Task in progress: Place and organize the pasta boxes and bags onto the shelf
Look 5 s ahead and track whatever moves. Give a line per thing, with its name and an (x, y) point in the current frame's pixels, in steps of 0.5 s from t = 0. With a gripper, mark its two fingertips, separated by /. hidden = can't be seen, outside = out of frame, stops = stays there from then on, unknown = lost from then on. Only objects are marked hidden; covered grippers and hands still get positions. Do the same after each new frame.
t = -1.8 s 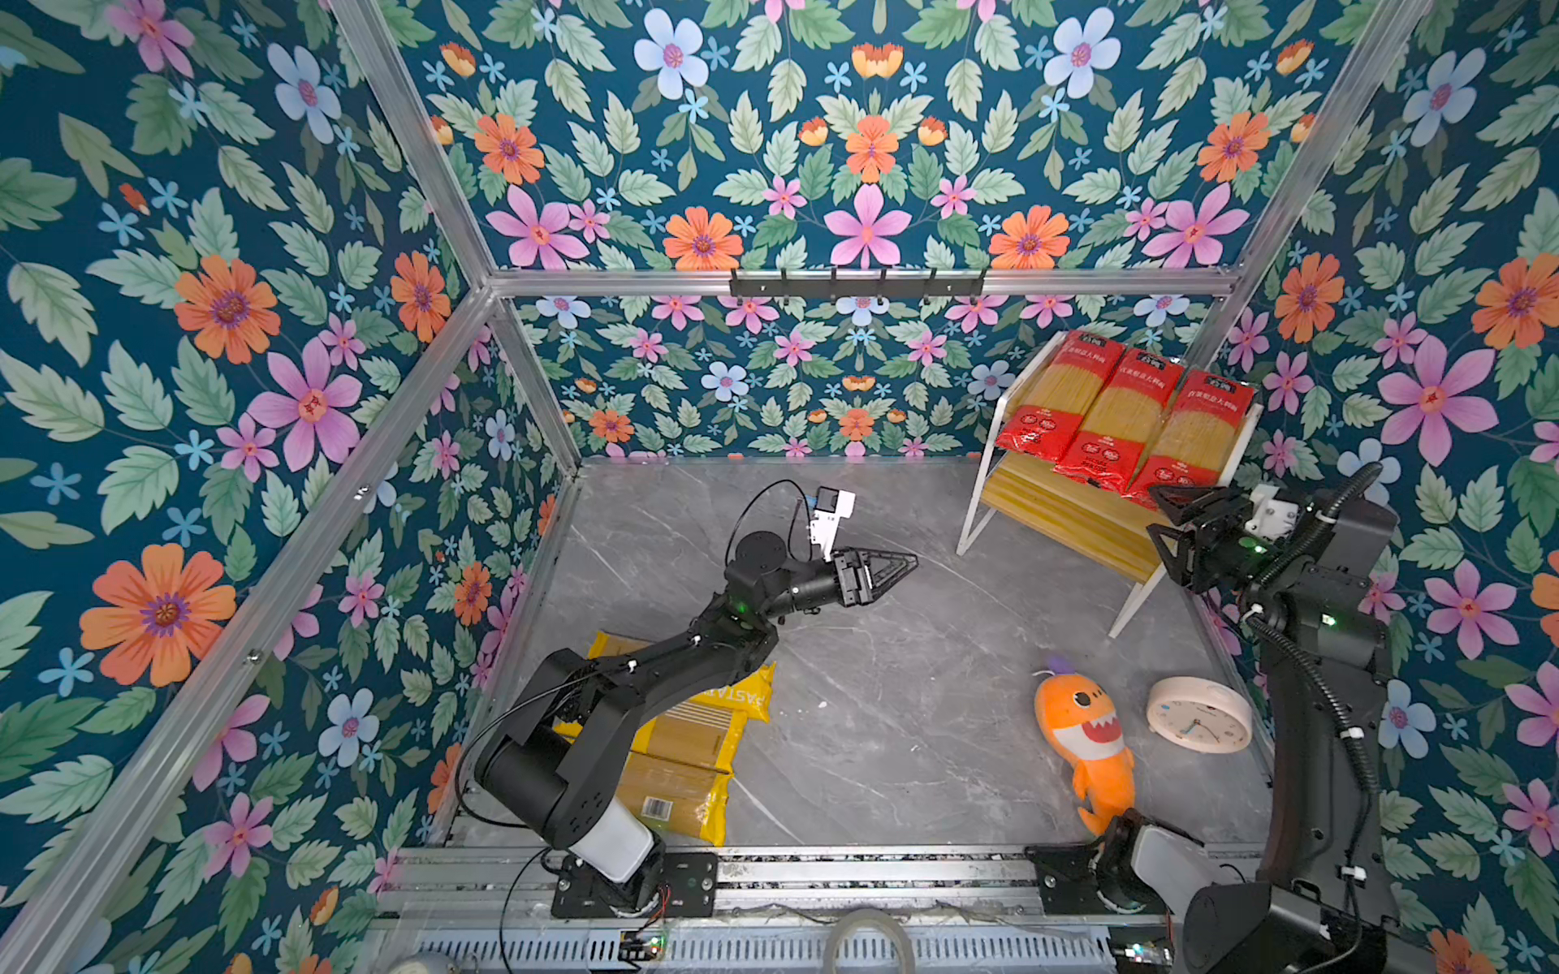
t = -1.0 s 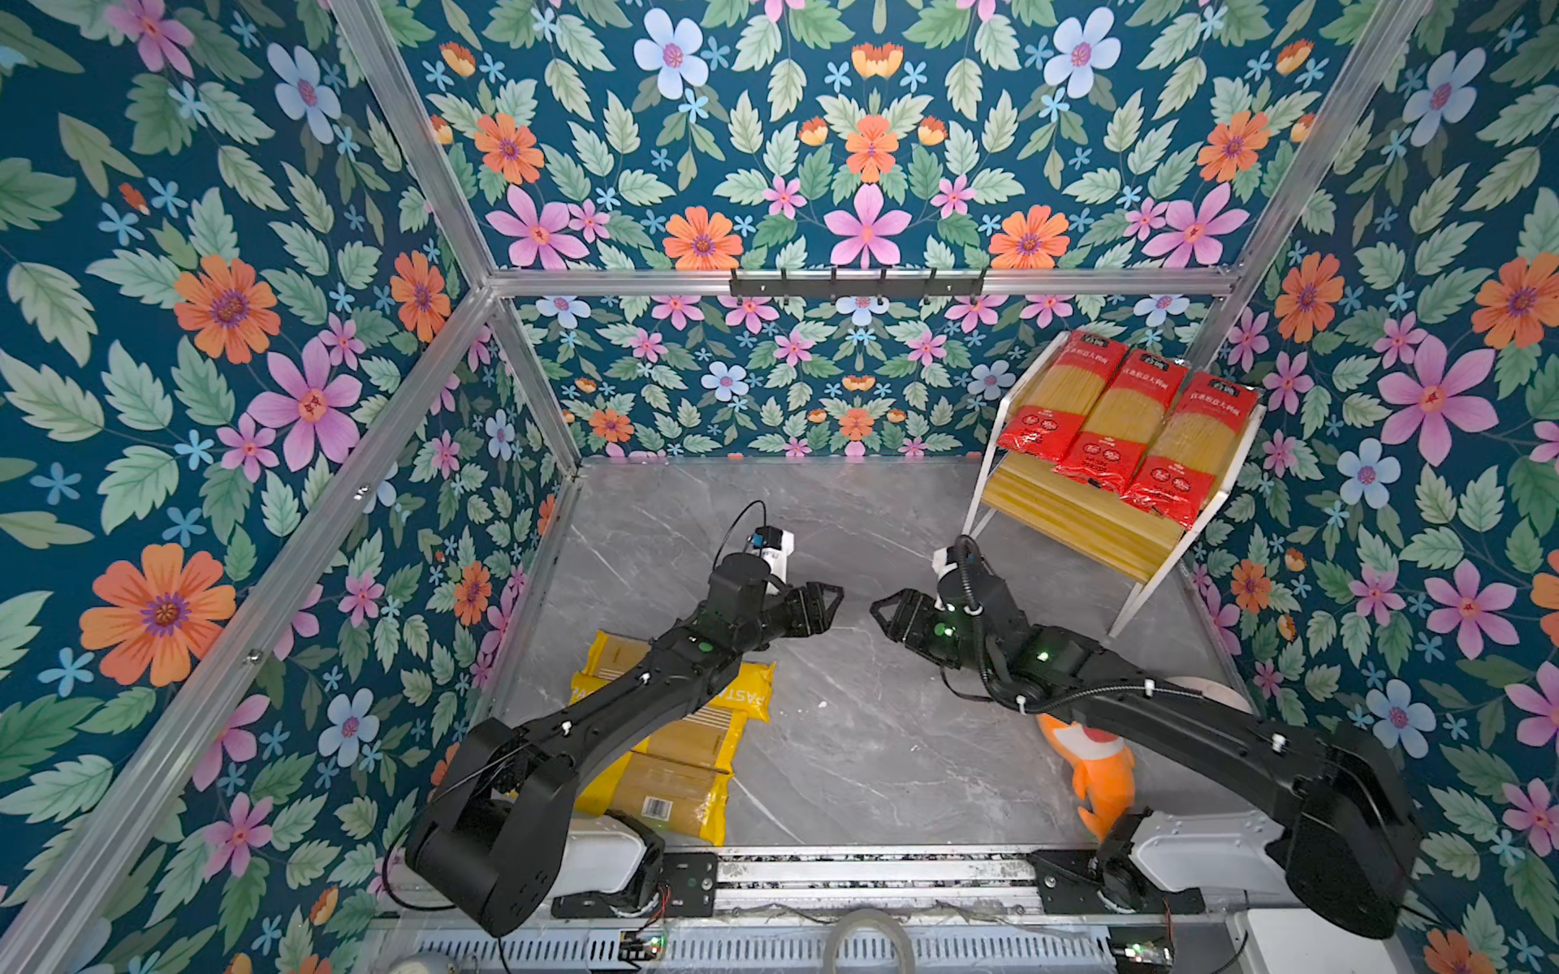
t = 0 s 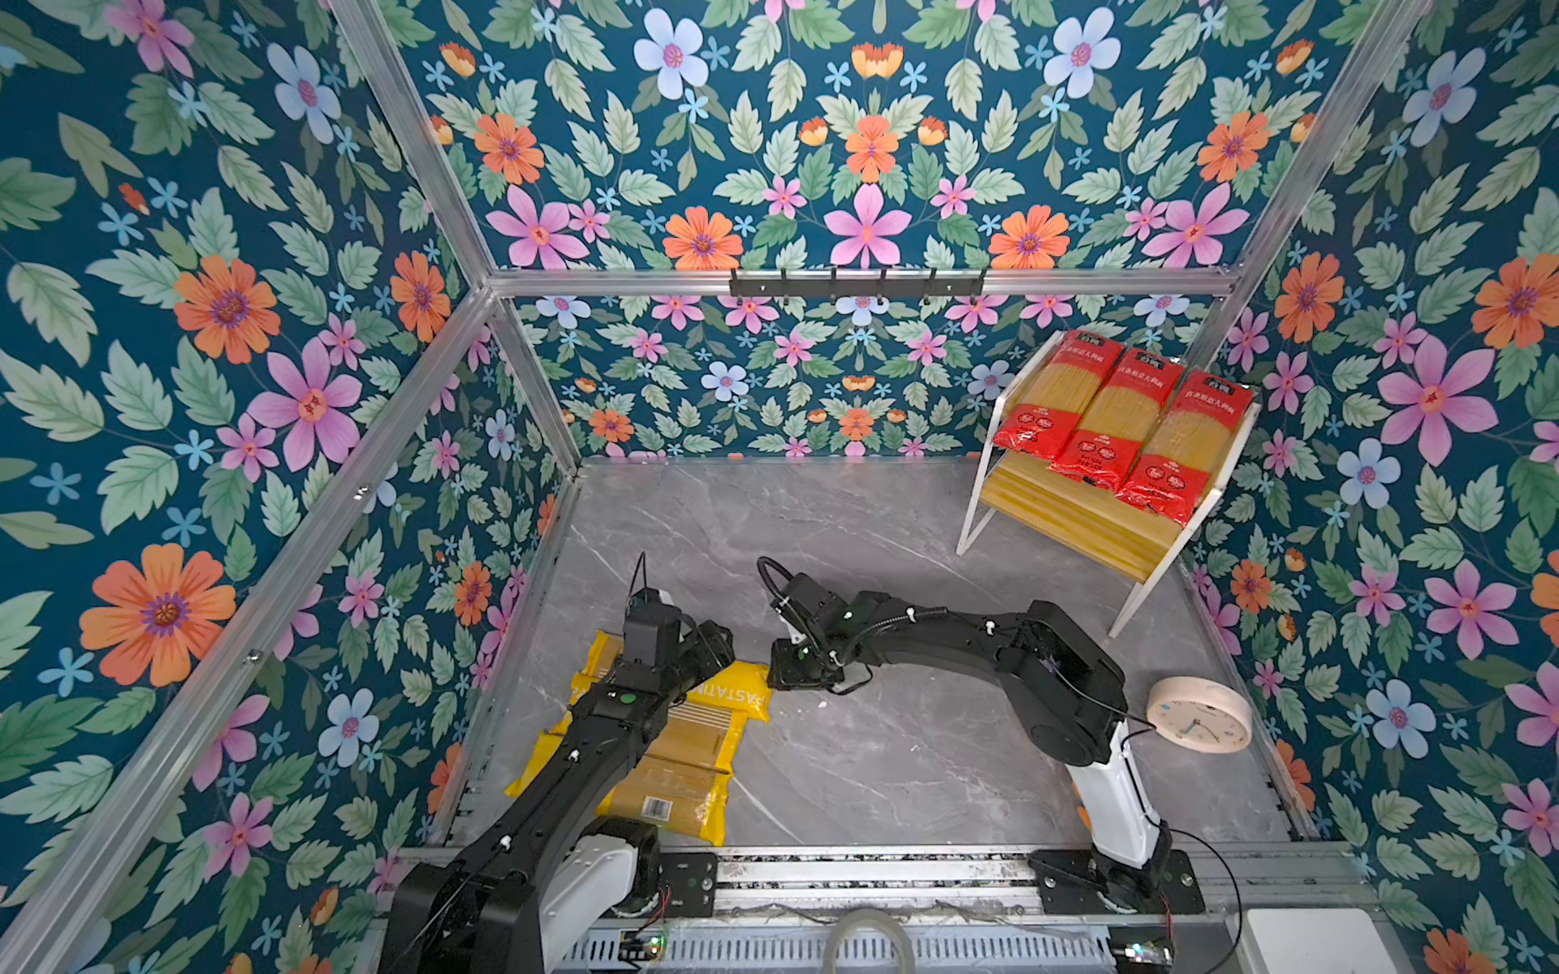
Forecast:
yellow spaghetti bag: (680, 674) (683, 672) (685, 672) (685, 672) (686, 673) (707, 673) (784, 675) (840, 684) stops
robot's left gripper: (699, 656)/(732, 636) (700, 660)/(733, 639) (711, 650)/(742, 632) (724, 657)/(754, 640) (721, 659)/(752, 642) (723, 657)/(753, 640) (762, 651)/(794, 639) (793, 711)/(826, 702) (795, 679)/(821, 668) (788, 649)/(812, 639) (803, 693)/(820, 685)
robot's right gripper: (772, 679)/(794, 678) (774, 666)/(782, 666) (832, 647)/(833, 648) (813, 651)/(829, 658) (774, 655)/(784, 659) (793, 659)/(793, 659) (911, 667)/(912, 668) (883, 674)/(913, 681) (850, 692)/(878, 697) (877, 690)/(905, 707) (836, 673)/(855, 689)

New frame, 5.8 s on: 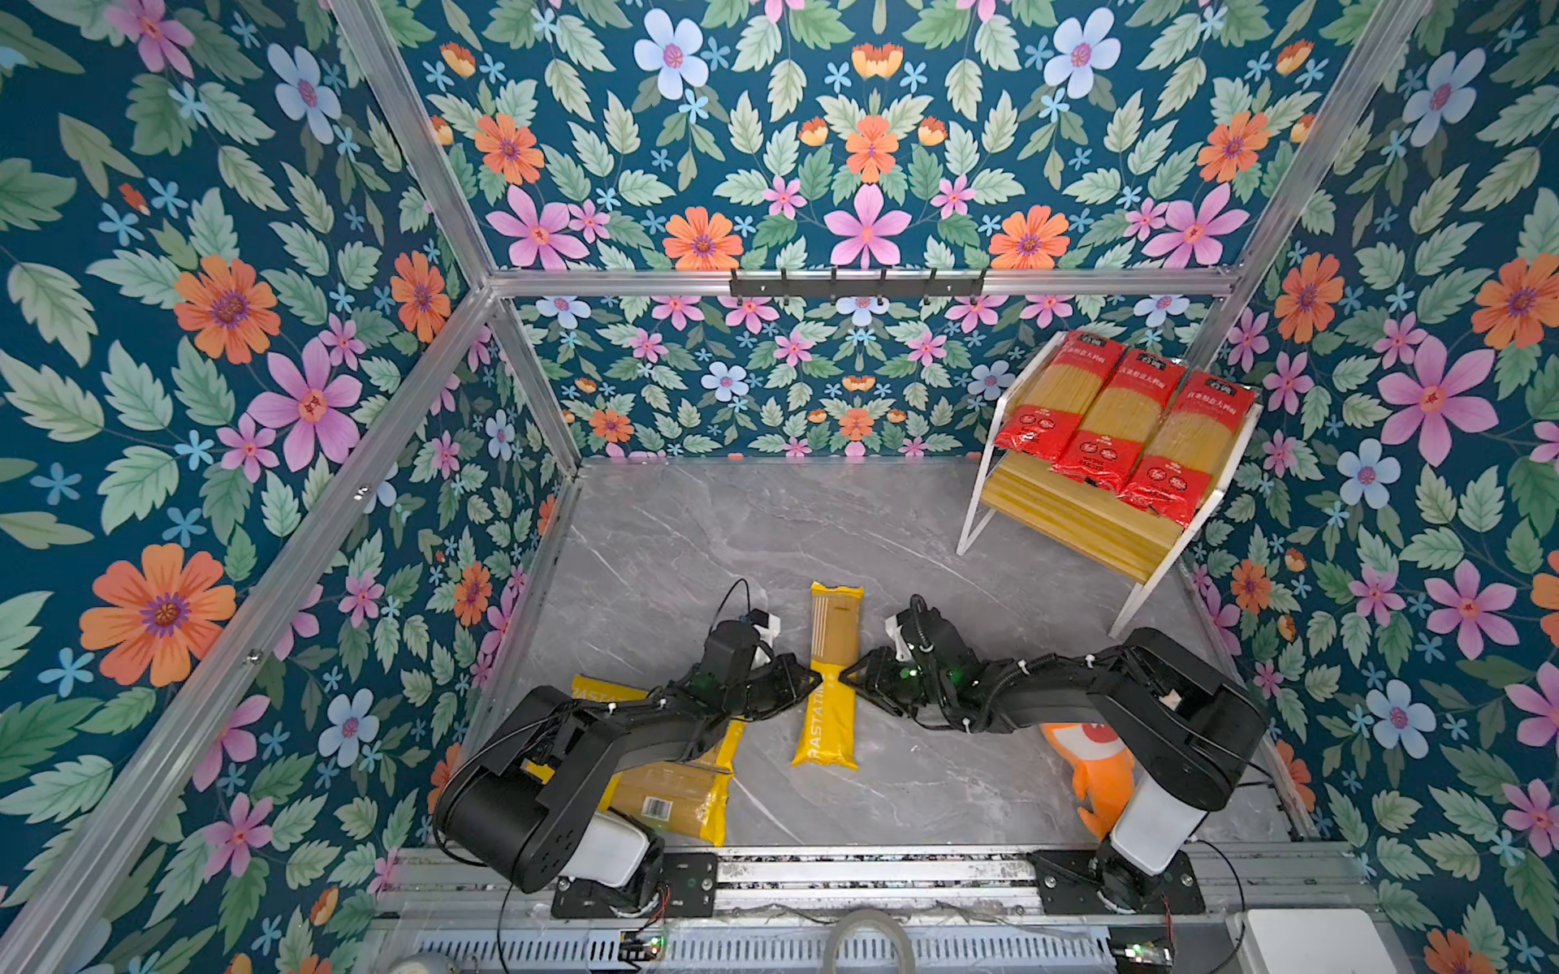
yellow spaghetti bag: (831, 674) (832, 670) (839, 670) (841, 678) (840, 679) (839, 678) (840, 678) (855, 678) (868, 669) (876, 643) (882, 624)
robot's left gripper: (819, 680)/(820, 679) (822, 669)/(822, 669) (835, 672)/(835, 672) (825, 676)/(837, 670) (813, 685)/(834, 676) (820, 690)/(832, 684) (823, 688)/(835, 682) (823, 676)/(844, 666) (821, 676)/(843, 667) (836, 646)/(856, 646) (870, 617)/(885, 624)
robot's right gripper: (842, 676)/(857, 687) (857, 679)/(875, 692) (881, 672)/(900, 685) (889, 688)/(911, 699) (858, 700)/(882, 711) (835, 689)/(851, 697) (843, 691)/(849, 695) (857, 690)/(862, 692) (869, 685)/(872, 687) (887, 654)/(890, 653) (889, 654)/(891, 651)

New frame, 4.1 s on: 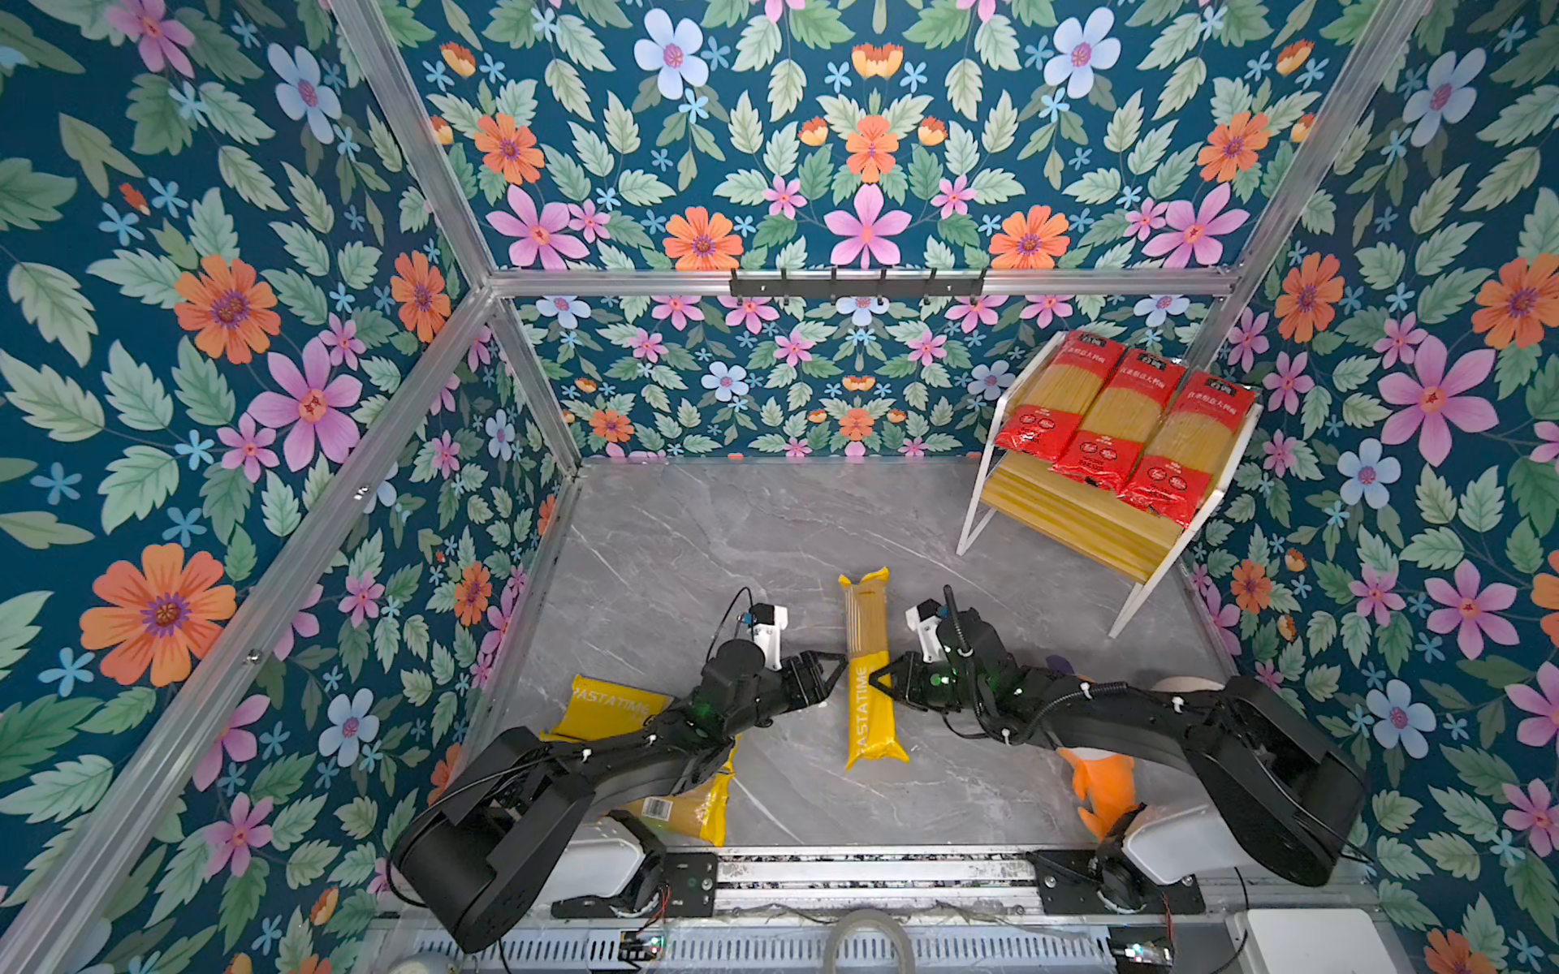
yellow spaghetti bag: (870, 667) (878, 637) (882, 625) (891, 626) (896, 624) (896, 618) (896, 618) (889, 634) (884, 650) (896, 637) (918, 607)
robot's left gripper: (823, 670)/(846, 662) (843, 638)/(863, 641) (873, 613)/(887, 620) (887, 611)/(890, 613) (893, 609)/(896, 610) (896, 602)/(898, 602) (895, 602)/(898, 602) (895, 607)/(898, 608) (889, 640)/(893, 642) (895, 625)/(898, 626) (918, 591)/(920, 590)
robot's right gripper: (870, 678)/(874, 680) (890, 652)/(893, 650) (889, 656)/(891, 653) (898, 657)/(906, 650) (912, 689)/(926, 679) (906, 696)/(916, 689) (910, 694)/(922, 684) (907, 690)/(923, 677) (924, 629)/(939, 625) (908, 691)/(921, 687) (918, 700)/(927, 696)

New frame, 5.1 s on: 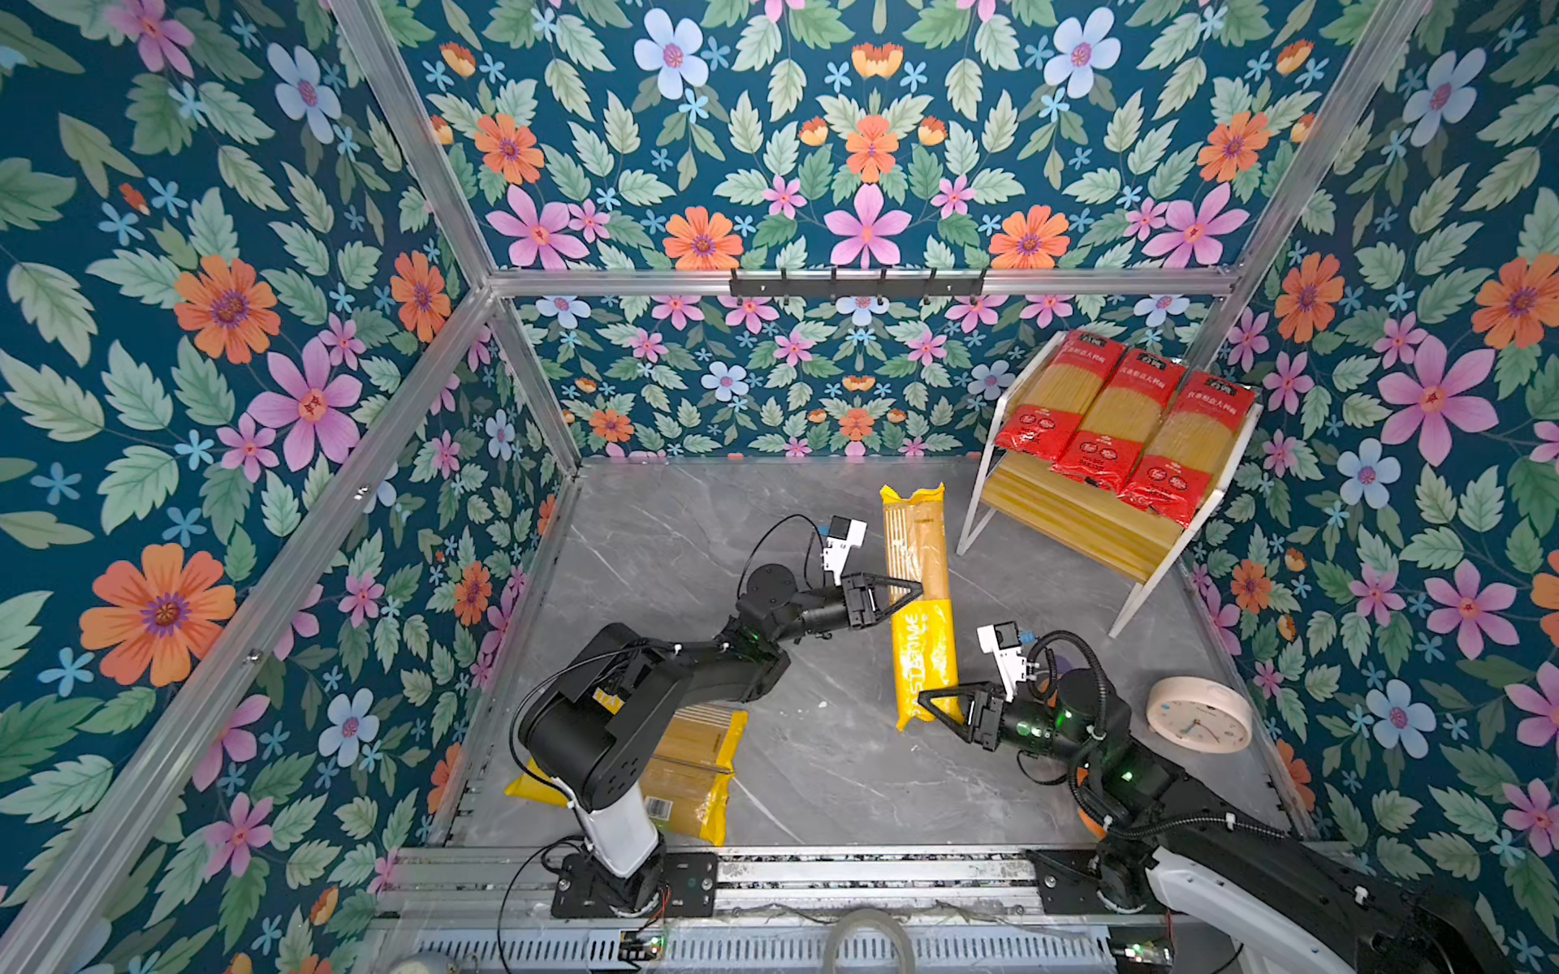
yellow spaghetti bag: (921, 604) (955, 598) (982, 566) (1005, 525) (1027, 488) (1040, 483) stops
robot's left gripper: (920, 589)/(921, 588) (918, 580)/(924, 573) (897, 597)/(905, 589) (877, 626)/(889, 619) (868, 639)/(882, 633) (866, 641)/(881, 634) (868, 645)/(884, 637) (867, 646)/(882, 639) stops
robot's right gripper: (919, 697)/(927, 693) (938, 682)/(940, 682) (967, 665)/(970, 667) (1000, 612)/(1004, 616) (989, 546)/(993, 550) (992, 534)/(1004, 550) (989, 559)/(998, 573) (1002, 546)/(1003, 547) (988, 530)/(988, 531) (999, 527)/(1003, 533) (983, 545)/(994, 559)

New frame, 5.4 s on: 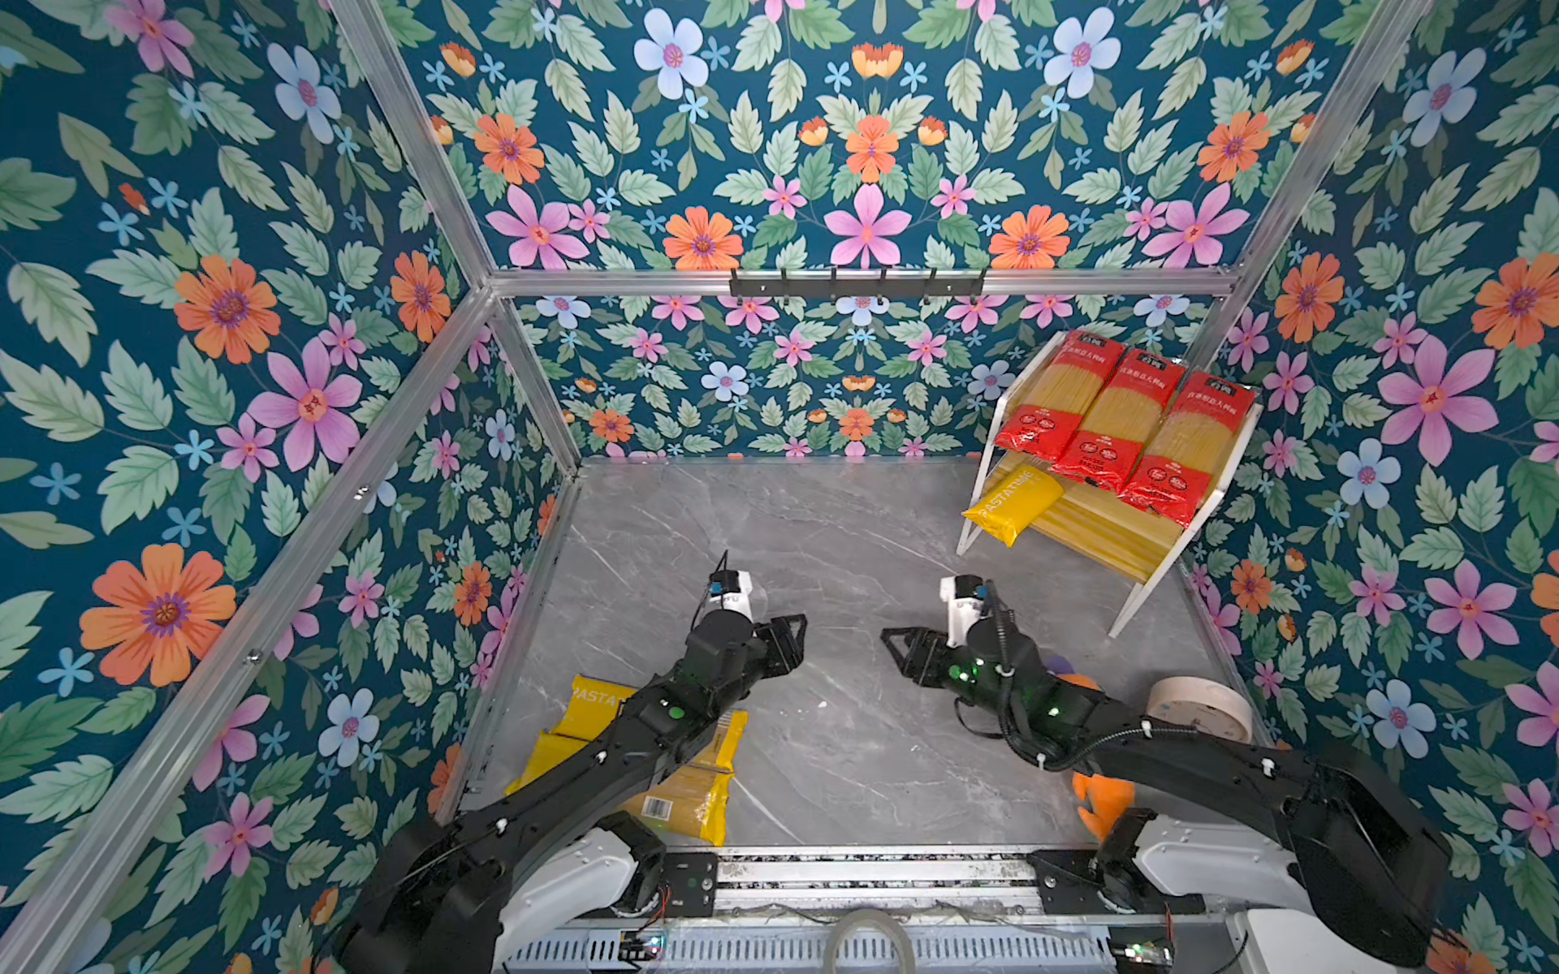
yellow spaghetti bag: (653, 723) (653, 723) (643, 721) (660, 719) (758, 708) (845, 699) (848, 699) (848, 704) (832, 698) (817, 689) (816, 679)
robot's left gripper: (775, 629)/(805, 621) (682, 656)/(715, 639) (683, 665)/(717, 648) (691, 663)/(725, 647) (728, 650)/(761, 640) (758, 657)/(789, 650) (781, 682)/(815, 678) (780, 669)/(815, 664) (757, 642)/(791, 634) (742, 645)/(774, 635) (748, 647)/(777, 636)
robot's right gripper: (885, 632)/(907, 636) (754, 723)/(780, 721) (721, 730)/(736, 733) (746, 726)/(747, 726) (844, 709)/(844, 709) (934, 717)/(935, 717) (937, 722)/(947, 726) (930, 744)/(942, 750) (914, 747)/(928, 753) (904, 718)/(917, 726) (899, 696)/(913, 704)

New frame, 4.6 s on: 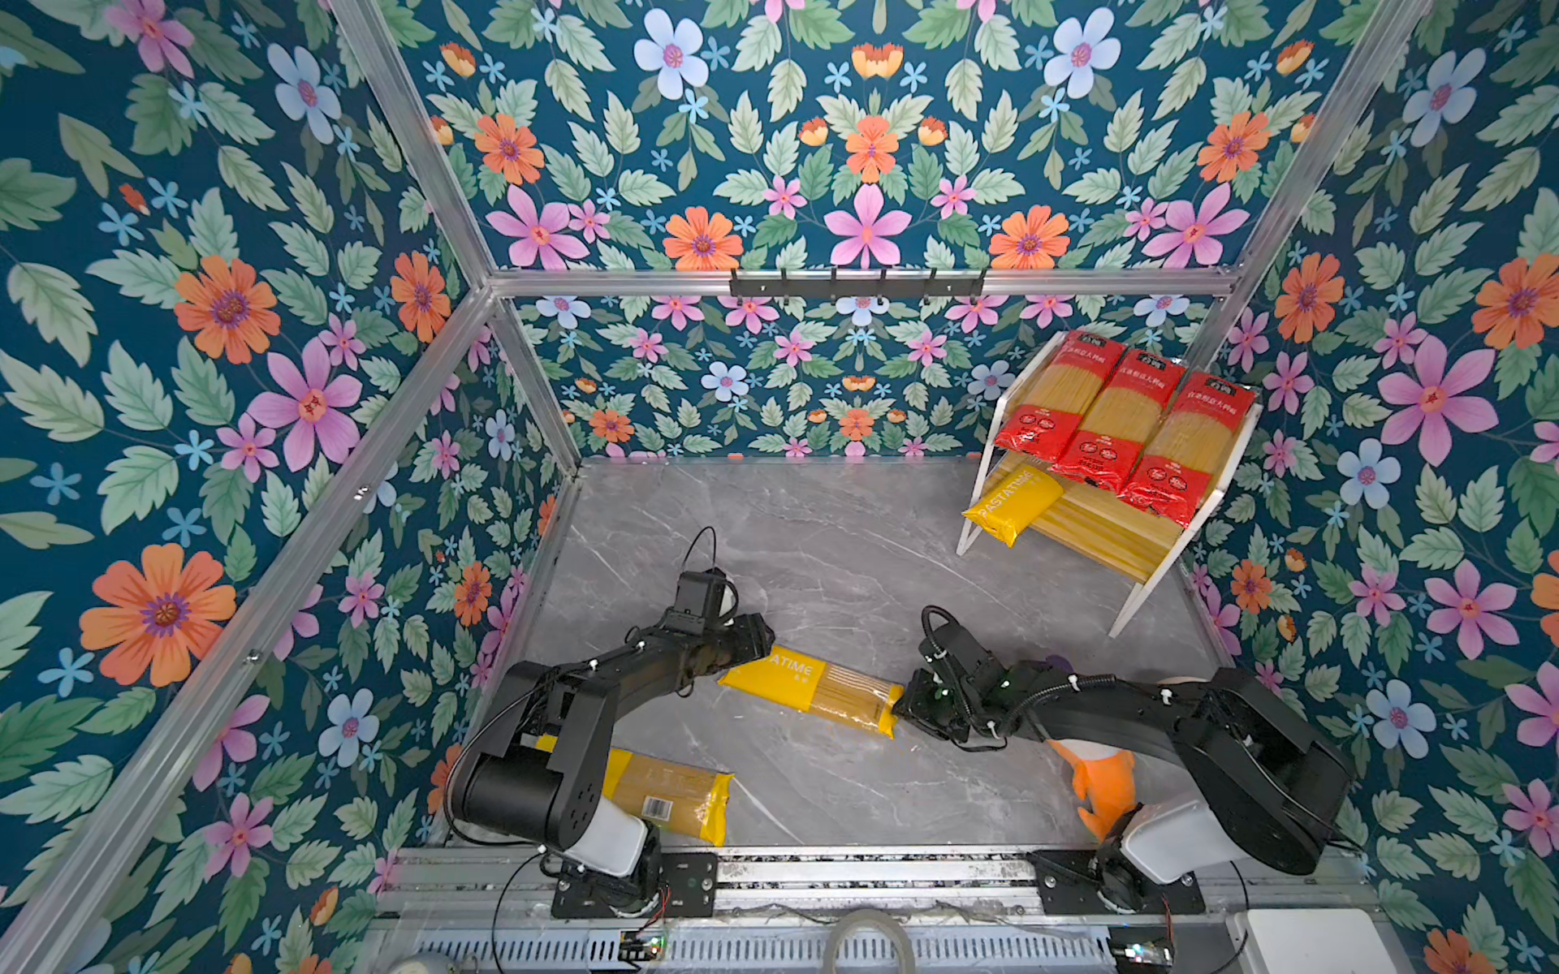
yellow spaghetti bag: (814, 687) (816, 677) (831, 665) (850, 680) (873, 702) (897, 703) (909, 690) (899, 694) (889, 693) (889, 685) (904, 677)
robot's left gripper: (744, 648)/(775, 638) (749, 648)/(778, 636) (751, 680)/(781, 666) (769, 715)/(802, 703) (781, 713)/(811, 702) (826, 746)/(857, 742) (840, 709)/(868, 705) (846, 692)/(872, 692) (855, 731)/(868, 731) (867, 720)/(870, 719) (877, 689)/(878, 689)
robot's right gripper: (899, 713)/(912, 720) (900, 689)/(913, 696) (888, 630)/(902, 635) (881, 638)/(914, 638) (888, 665)/(925, 670) (905, 724)/(940, 744) (898, 671)/(930, 692) (892, 714)/(923, 735) (889, 699)/(910, 714) (917, 699)/(942, 717) (923, 686)/(953, 709)

